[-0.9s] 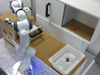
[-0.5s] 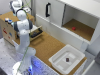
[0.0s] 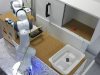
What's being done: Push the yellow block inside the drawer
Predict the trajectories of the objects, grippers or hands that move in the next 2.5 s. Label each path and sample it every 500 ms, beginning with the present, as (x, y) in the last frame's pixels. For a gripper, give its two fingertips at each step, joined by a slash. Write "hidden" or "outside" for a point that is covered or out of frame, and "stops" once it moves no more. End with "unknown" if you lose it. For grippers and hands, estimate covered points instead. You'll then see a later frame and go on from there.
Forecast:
gripper: (21, 17)/(21, 17) (22, 17)/(22, 17) (24, 18)/(24, 18) (24, 18)/(24, 18) (26, 17)/(25, 18) (29, 16)/(24, 18)

